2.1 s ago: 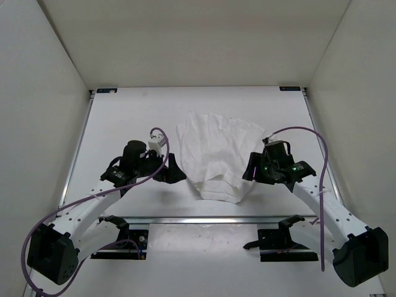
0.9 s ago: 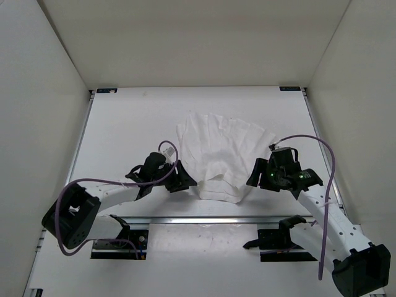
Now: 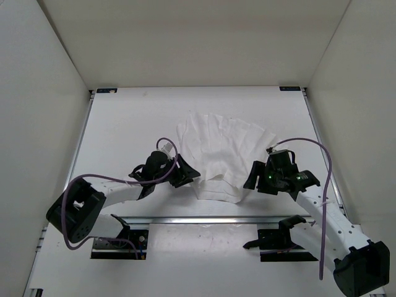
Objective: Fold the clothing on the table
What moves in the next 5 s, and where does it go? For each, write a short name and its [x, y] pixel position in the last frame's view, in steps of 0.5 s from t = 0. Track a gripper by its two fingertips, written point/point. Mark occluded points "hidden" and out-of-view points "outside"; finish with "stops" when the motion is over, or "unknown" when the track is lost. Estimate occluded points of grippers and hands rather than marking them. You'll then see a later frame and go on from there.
white pleated skirt: [225, 153] [225, 153] [214, 149] [204, 145] [196, 156] [196, 157] [200, 138] [204, 127] [202, 119] [199, 131] [200, 153]
robot's left gripper: [193, 180]/[200, 174] [198, 183]/[198, 183] [183, 153]/[183, 153] [173, 168]/[173, 168] [169, 189]/[169, 189] [168, 190]/[168, 190] [168, 146]/[168, 146] [167, 114]/[167, 114] [167, 81]/[167, 81] [169, 179]/[174, 175] [164, 189]/[173, 185]
robot's right gripper: [245, 187]/[256, 190] [243, 189]/[250, 193] [242, 159]/[242, 159] [241, 156]/[242, 156] [236, 185]/[244, 188] [231, 183]/[237, 185] [229, 140]/[229, 140] [243, 112]/[243, 112] [235, 74]/[235, 74] [234, 162]/[239, 163] [232, 170]/[241, 172]

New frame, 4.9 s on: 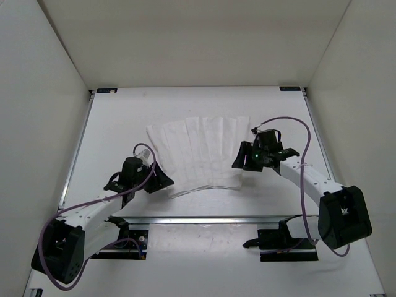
white pleated skirt: [200, 153] [200, 153] [203, 156] [206, 162] [210, 170] [209, 155] [209, 148] [209, 148] [211, 145] stops
robot's left gripper: [166, 185]/[173, 182] [164, 193]/[173, 190] [172, 192]/[172, 192] [171, 186]/[171, 186] [168, 184]/[168, 184] [173, 143]/[174, 142] [166, 138]/[172, 132] [166, 167]/[175, 161] [167, 159]/[175, 154] [175, 158]/[175, 158] [177, 159]/[177, 159]
robot's right gripper: [233, 166]/[241, 168] [234, 178]/[242, 179] [239, 184]/[239, 184] [244, 187]/[244, 187] [249, 190]/[249, 190] [247, 147]/[248, 147] [245, 129]/[255, 133] [242, 164]/[252, 170] [243, 158]/[249, 164] [251, 159]/[253, 162] [251, 152]/[256, 158]

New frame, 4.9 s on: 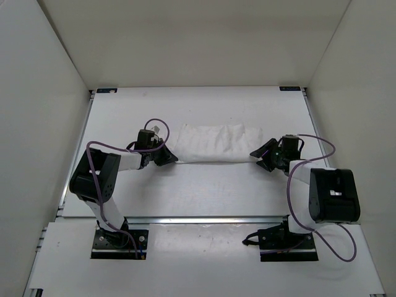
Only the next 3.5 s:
white pleated skirt: [213, 144] [213, 142] [214, 142] [205, 145] [200, 147] [196, 148] [194, 149] [192, 152]
robot's left gripper: [177, 159]/[177, 159] [177, 159]/[177, 159] [181, 161]/[181, 161] [183, 162]/[183, 162] [183, 162]/[183, 162] [181, 162]/[182, 162] [174, 166]/[177, 163] [161, 161]/[171, 152]
robot's right gripper: [252, 154]/[257, 161] [253, 152]/[253, 152] [252, 137]/[252, 137] [201, 138]/[201, 138] [183, 154]/[183, 154] [180, 158]/[183, 157] [187, 140]/[189, 140] [183, 160]/[185, 160]

